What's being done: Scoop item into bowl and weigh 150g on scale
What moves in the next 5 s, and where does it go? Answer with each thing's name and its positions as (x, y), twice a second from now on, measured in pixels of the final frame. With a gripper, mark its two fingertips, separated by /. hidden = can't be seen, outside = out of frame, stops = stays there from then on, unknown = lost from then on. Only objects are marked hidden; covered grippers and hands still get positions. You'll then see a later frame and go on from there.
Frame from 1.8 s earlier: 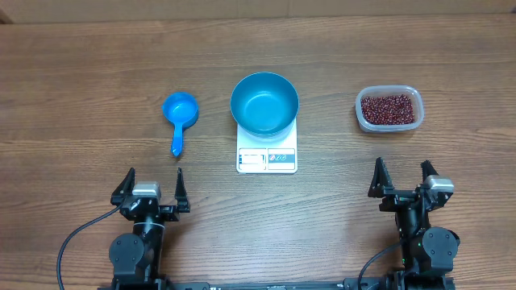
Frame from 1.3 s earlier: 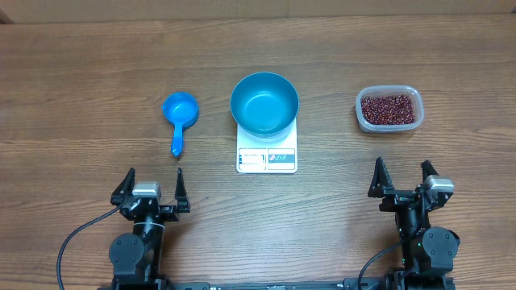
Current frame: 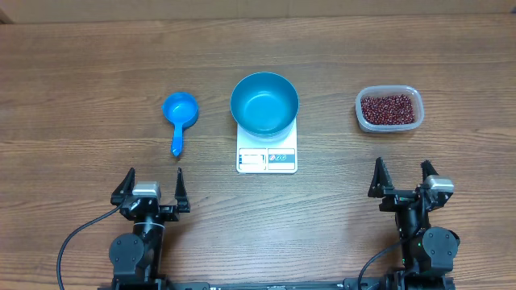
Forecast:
robot's left gripper: (135, 170)/(179, 170) (135, 170)/(179, 170) (135, 170)/(179, 170) (135, 170)/(179, 170) (136, 173)/(180, 174) (132, 177)/(178, 178) (131, 160)/(177, 160) (131, 134)/(176, 133) (136, 126)/(178, 122) (145, 131)/(184, 126) (151, 131)/(188, 127)

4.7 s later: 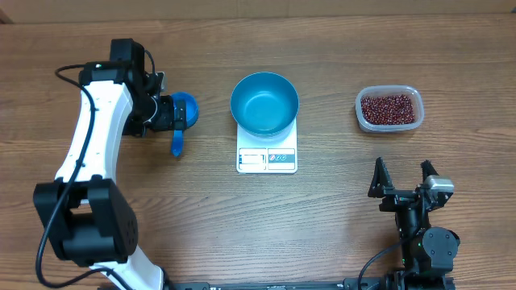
robot's left gripper: (148, 130)/(186, 126) (152, 131)/(188, 127) (155, 128)/(190, 124) (163, 123)/(198, 122) (162, 123)/(197, 121) (162, 125)/(198, 123) (164, 127)/(197, 125) (168, 127)/(193, 126) (169, 127)/(192, 126) (172, 128)/(196, 126) (171, 130)/(197, 129)

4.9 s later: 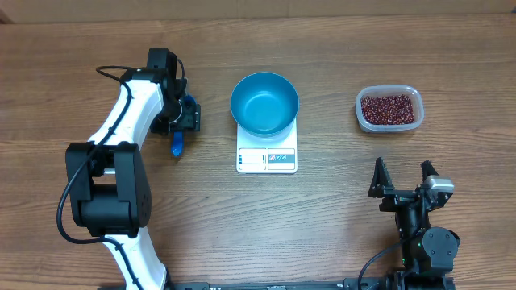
blue plastic scoop: (180, 119) (180, 119) (180, 119) (180, 119) (181, 119) (182, 119) (182, 119) (186, 105) (191, 81) (197, 58) (232, 54)
robot's left gripper: (171, 129)/(197, 128) (173, 131)/(195, 129) (176, 131)/(192, 130) (177, 132)/(190, 131) (179, 132)/(189, 131) (181, 132)/(187, 131) (182, 132)/(186, 131) (178, 115)/(183, 115) (172, 93)/(177, 92) (189, 70)/(194, 69) (237, 74)/(242, 72)

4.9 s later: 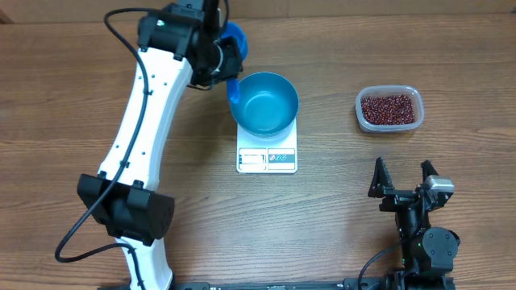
blue plastic scoop: (227, 55) (252, 53) (259, 58) (261, 64) (267, 71) (274, 78) (287, 85) (295, 89) (297, 91) stops
robot's left gripper: (230, 73)/(235, 72) (257, 73)/(262, 70) (268, 75)/(272, 71) (273, 77)/(277, 73) (277, 82)/(280, 77) (288, 88)/(291, 83) (303, 94)/(306, 90) (307, 97)/(310, 92) (313, 101)/(316, 96) (313, 101)/(317, 96) (303, 118)/(328, 79)
robot's right gripper: (380, 160)/(423, 161) (378, 157)/(419, 156) (388, 148)/(426, 149) (369, 103)/(398, 107) (337, 97)/(346, 107) (335, 98)/(342, 109) (318, 105)/(326, 112) (320, 106)/(325, 110) stops

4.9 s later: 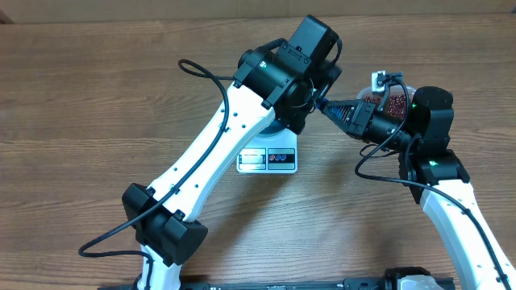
blue plastic scoop: (300, 93) (297, 91) (330, 76) (359, 64) (364, 63) (374, 66) (397, 85) (396, 100) (398, 96) (403, 89) (407, 86)
robot's left gripper: (303, 118)/(328, 79) (296, 111)/(323, 73) (270, 87)/(310, 57) (245, 97)/(294, 98) (239, 114)/(283, 123) (246, 105)/(288, 118) (249, 99)/(289, 116) (247, 109)/(284, 129) (264, 145)/(269, 148) (273, 152)/(273, 152) (270, 156)/(270, 157)
robot's right gripper: (323, 108)/(323, 108) (324, 107)/(324, 107) (357, 100)/(357, 100) (383, 89)/(383, 89) (385, 89)/(385, 89) (393, 88)/(393, 88) (410, 106)/(410, 107) (404, 121)/(404, 121) (410, 112)/(410, 113) (412, 108)/(412, 108) (415, 108)/(415, 108)

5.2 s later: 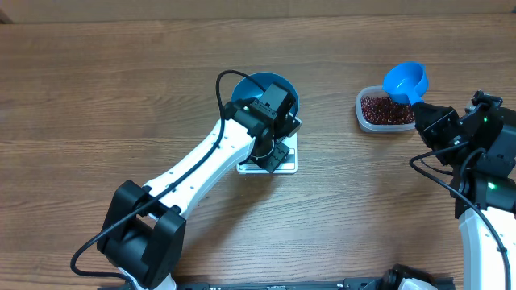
robot's left gripper: (270, 157)/(270, 157) (275, 155)/(275, 155) (276, 154)/(276, 154) (277, 152)/(277, 153) (280, 152)/(280, 152) stops

